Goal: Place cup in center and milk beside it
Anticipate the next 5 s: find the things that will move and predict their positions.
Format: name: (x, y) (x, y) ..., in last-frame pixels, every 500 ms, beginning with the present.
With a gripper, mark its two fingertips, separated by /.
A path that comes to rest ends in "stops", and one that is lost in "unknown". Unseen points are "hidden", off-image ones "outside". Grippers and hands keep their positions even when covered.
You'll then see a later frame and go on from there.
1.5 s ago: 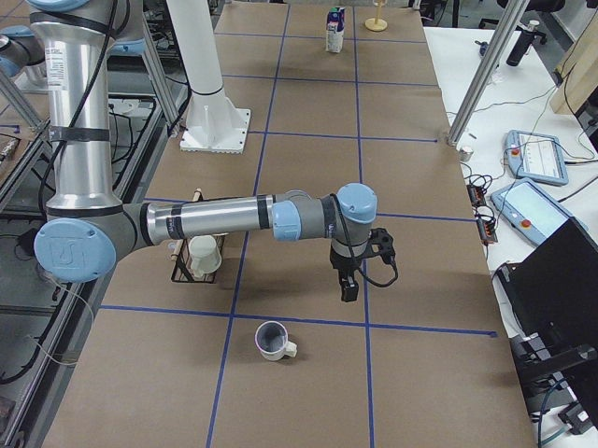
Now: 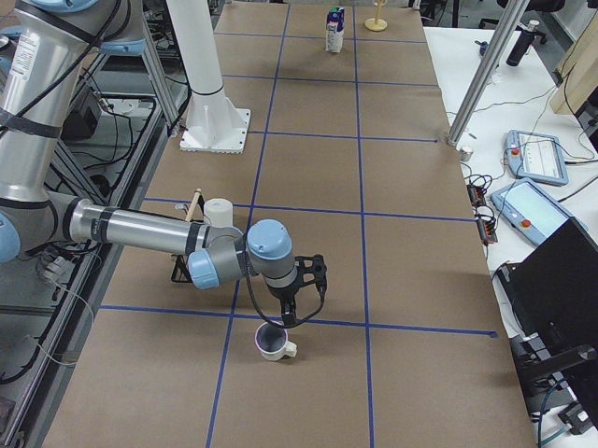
white mug with dark interior: (274, 341) (274, 341) (274, 342) (296, 323) (339, 283) (368, 228) (354, 149) (333, 134) (321, 127) stops
robot's right gripper: (291, 291)/(293, 321) (276, 306)/(277, 327) (271, 322)/(271, 332) (282, 320)/(282, 321) (337, 276)/(338, 277) (372, 191)/(372, 192) (351, 136)/(351, 137) (325, 120)/(325, 121) (318, 120)/(318, 120) (327, 107)/(326, 115) (359, 102)/(359, 117)

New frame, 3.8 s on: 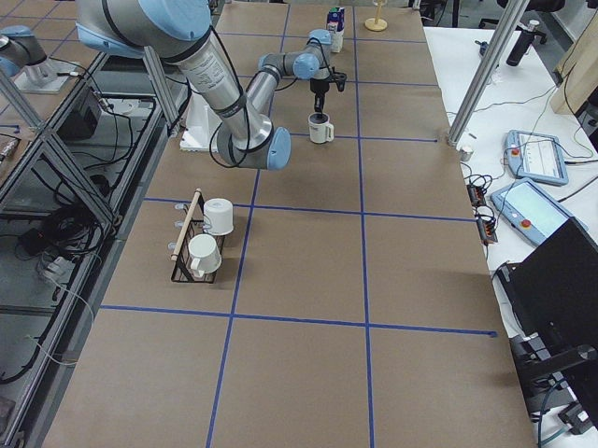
robot's left gripper: outside outside outside outside outside outside outside/(350, 1) (345, 10)/(341, 16) (339, 15)/(335, 22) (338, 19)/(334, 24) (337, 21)/(335, 24)
robot's right gripper: (320, 119)/(320, 120) (320, 116)/(319, 119) (340, 99)/(338, 112) (382, 122)/(386, 137) (406, 184)/(416, 206) (368, 258)/(375, 287) (340, 290)/(347, 321) (338, 291)/(345, 322) stops

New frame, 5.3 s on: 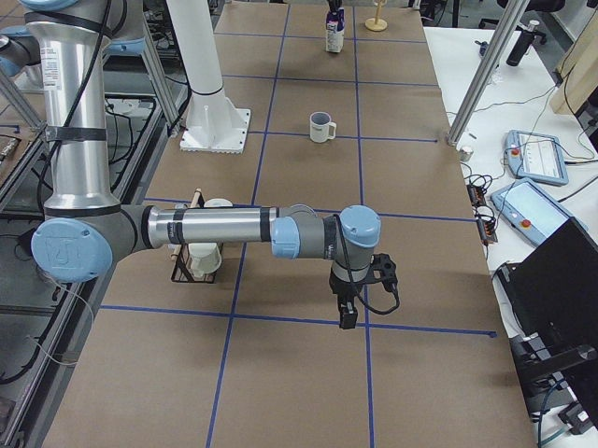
blue and white milk carton: (335, 30) (339, 29) (338, 47) (333, 78) (326, 94) (321, 102) stops
robot's left gripper: (337, 20)/(335, 23) (341, 16)/(339, 19) (348, 35)/(348, 38) (338, 67)/(339, 71) (326, 84)/(326, 89) (323, 88)/(323, 93) (323, 90)/(323, 95) (323, 86)/(324, 94) (332, 67)/(332, 78) (350, 29)/(346, 40) (351, 6)/(347, 17)
robot's right gripper: (337, 295)/(343, 326) (336, 296)/(343, 327) (335, 298)/(342, 329) (334, 300)/(340, 332) (334, 301)/(339, 333) (333, 302)/(339, 334) (333, 302)/(339, 334) (333, 302)/(339, 334) (333, 303)/(338, 335) (331, 306)/(336, 338) (330, 308)/(335, 340)

